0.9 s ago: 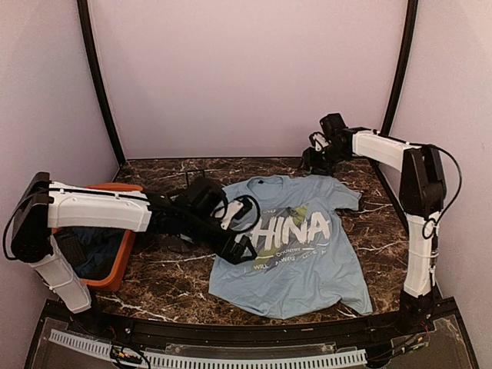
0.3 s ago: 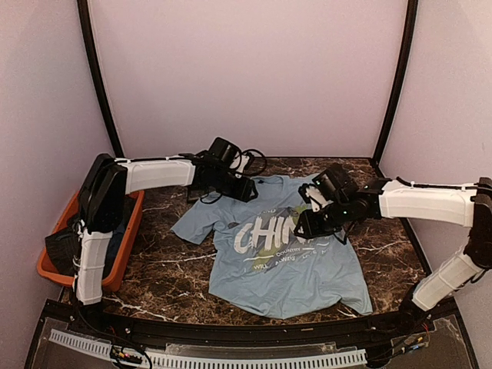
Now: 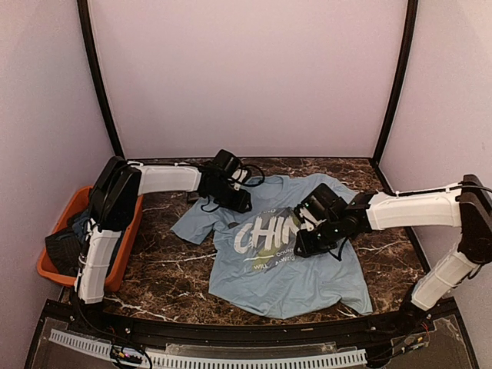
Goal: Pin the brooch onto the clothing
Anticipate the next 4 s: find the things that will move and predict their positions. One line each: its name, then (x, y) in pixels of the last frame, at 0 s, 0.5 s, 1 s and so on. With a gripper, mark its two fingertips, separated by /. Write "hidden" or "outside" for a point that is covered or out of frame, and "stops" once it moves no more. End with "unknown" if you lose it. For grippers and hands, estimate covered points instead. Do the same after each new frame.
robot's left gripper: (239, 206)/(251, 209) (241, 203)/(253, 207) (239, 200)/(250, 203) (234, 197)/(252, 201) (227, 180)/(251, 183) (250, 204)/(263, 208) (252, 212)/(265, 216) (241, 208)/(265, 216) (173, 204)/(199, 212)
robot's right gripper: (295, 251)/(304, 250) (293, 275)/(301, 272) (298, 288)/(305, 286) (301, 293)/(316, 287) (316, 223)/(330, 222) (302, 205)/(303, 205) (288, 218)/(288, 218) (290, 200)/(298, 201) (336, 200)/(363, 199)

